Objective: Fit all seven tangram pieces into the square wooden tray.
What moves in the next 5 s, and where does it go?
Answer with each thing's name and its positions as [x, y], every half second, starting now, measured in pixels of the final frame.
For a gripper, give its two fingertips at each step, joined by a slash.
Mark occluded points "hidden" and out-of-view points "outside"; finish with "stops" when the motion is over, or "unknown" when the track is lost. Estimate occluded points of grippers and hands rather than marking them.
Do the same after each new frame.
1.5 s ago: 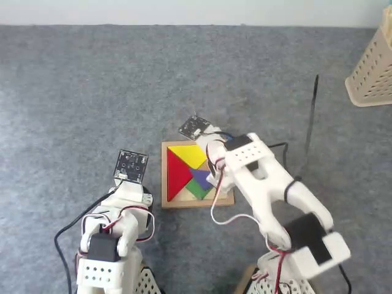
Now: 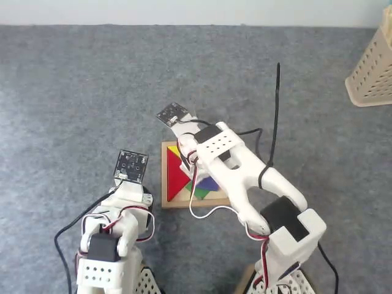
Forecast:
purple triangle piece: [211, 181] [214, 185] [216, 188] [217, 189] [217, 189] [217, 189] [217, 189] [217, 189] [217, 189] [217, 189] hidden
small blue triangle piece: hidden hidden hidden hidden [235, 145] [238, 145] [243, 144] [247, 143] hidden hidden hidden
right gripper: [199, 175]/[206, 170] [203, 177]/[210, 172] [208, 179]/[214, 174] [216, 168]/[225, 163] [227, 148]/[240, 143] [234, 141]/[247, 136] [239, 141]/[251, 137] [239, 145]/[249, 141] [220, 160]/[228, 155] [200, 176]/[208, 169] [191, 185]/[197, 178]

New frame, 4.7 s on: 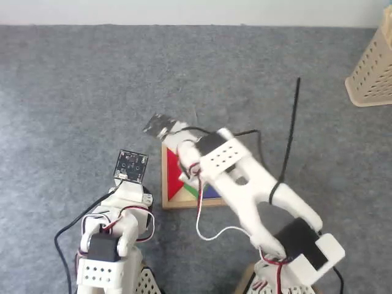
right gripper: [192, 183]/[200, 175] [189, 187]/[196, 179] [187, 192]/[192, 183] [184, 196]/[189, 187] [185, 196]/[189, 187] [188, 195]/[192, 185] [193, 191]/[197, 182] [200, 183]/[206, 176] [214, 176]/[220, 171] [258, 185]/[264, 182] [285, 190]/[291, 189]

